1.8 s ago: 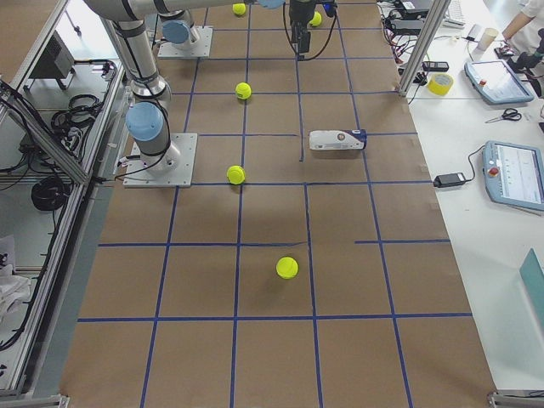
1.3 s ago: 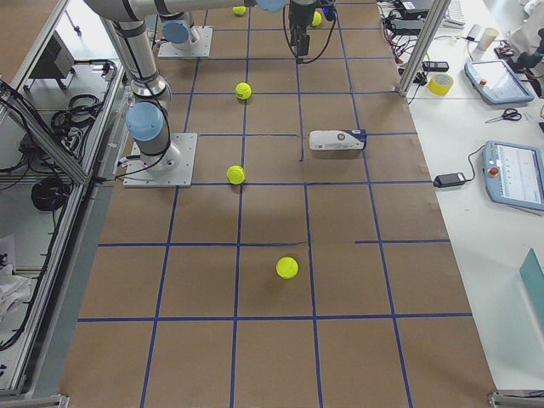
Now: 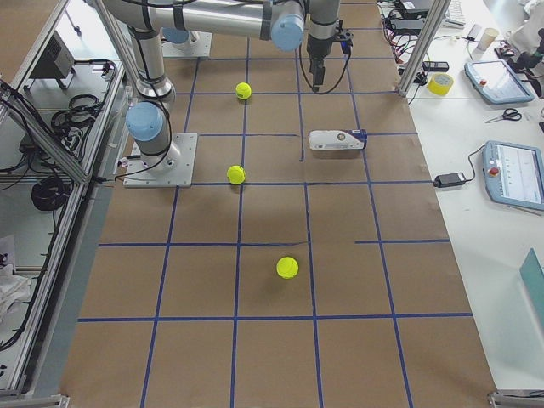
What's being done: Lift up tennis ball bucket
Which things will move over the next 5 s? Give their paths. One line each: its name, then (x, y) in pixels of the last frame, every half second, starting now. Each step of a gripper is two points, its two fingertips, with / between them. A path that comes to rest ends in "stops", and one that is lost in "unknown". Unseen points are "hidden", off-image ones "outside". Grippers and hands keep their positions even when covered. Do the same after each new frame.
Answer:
white tennis ball can: (337, 140) (337, 140) (337, 140) (337, 140) (337, 140) (337, 140) (337, 140) (333, 121) (327, 99) (321, 82) (314, 75)
robot's right gripper: (313, 75)/(316, 92) (329, 107)/(332, 123) (330, 118)/(332, 134) (334, 130)/(336, 147) (335, 134)/(337, 151) (334, 134)/(337, 151) (334, 136)/(337, 150) (336, 129)/(339, 143) (328, 101)/(336, 113) (312, 77)/(324, 85) (307, 73)/(322, 76)

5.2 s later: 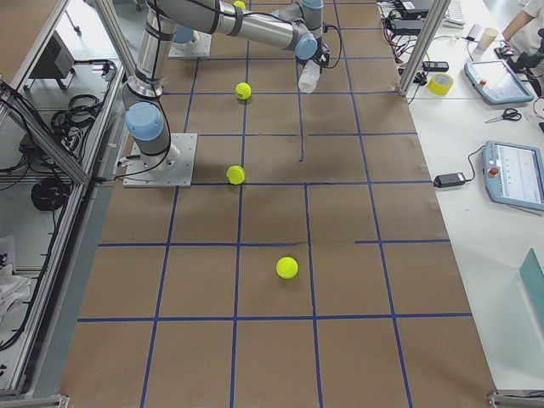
white tennis ball can: (312, 72) (308, 65) (304, 69) (302, 70) stops
robot's right gripper: (305, 71)/(320, 73) (301, 67)/(314, 64) (297, 71)/(310, 68) (292, 73)/(307, 70) (293, 73)/(307, 70) (291, 74)/(307, 71) (290, 76)/(308, 72) (292, 73)/(310, 69) (292, 61)/(311, 57) (296, 55)/(317, 53) (293, 52)/(315, 57)

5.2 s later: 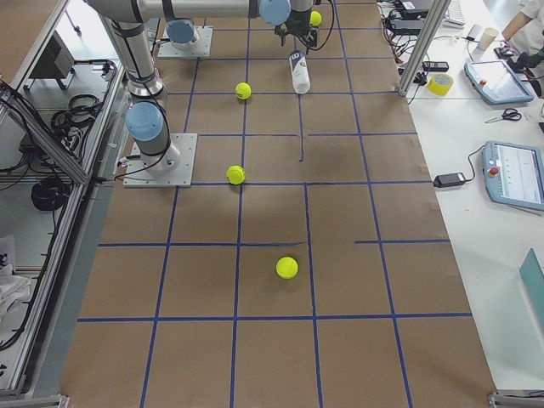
white tennis ball can: (299, 72) (299, 72) (299, 72) (299, 72) (300, 73) (300, 73) (308, 74) (313, 72) (317, 67) (319, 59) (321, 51)
robot's left gripper: outside/(295, 1) (293, 18)/(298, 20) (295, 33)/(300, 34) (294, 44)/(300, 45) (292, 53)/(298, 54) (291, 56)/(297, 58) (294, 58)/(296, 59) (295, 58)/(296, 58) (299, 52)/(300, 52) (303, 43)/(304, 43) (306, 32)/(306, 32)
robot's right gripper: (285, 46)/(307, 54) (275, 37)/(294, 48) (285, 46)/(296, 62) (290, 50)/(294, 67) (293, 53)/(292, 69) (294, 51)/(293, 68) (292, 48)/(292, 65) (291, 49)/(292, 66) (297, 51)/(298, 68) stops

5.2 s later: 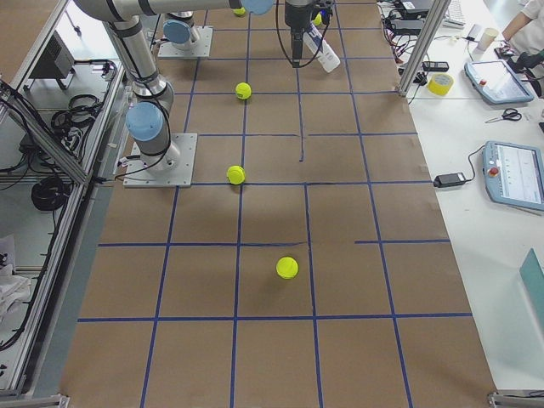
white tennis ball can: (321, 48) (319, 42) (317, 36) (316, 34) (316, 36) (317, 38) (319, 41) (322, 44) (323, 47) stops
robot's left gripper: (306, 31)/(306, 31) (306, 25)/(307, 25) (304, 15)/(304, 15) (300, 10)/(300, 10) (305, 7)/(305, 8) (310, 12)/(310, 13) (313, 16)/(313, 16) (317, 21)/(317, 21) (318, 23)/(317, 24) (323, 17)/(312, 26) (323, 4)/(309, 18)

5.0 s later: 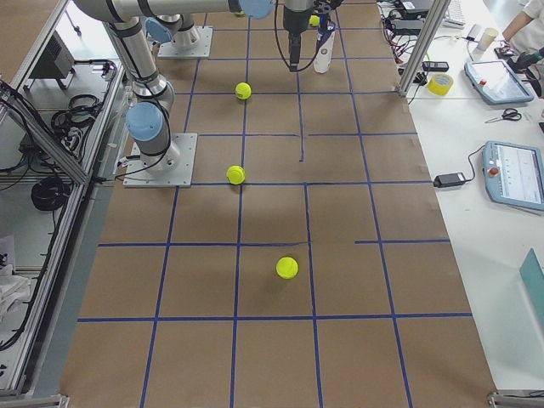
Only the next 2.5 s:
robot's left gripper: (322, 4)/(309, 18) outside/(311, 8) outside outside outside outside

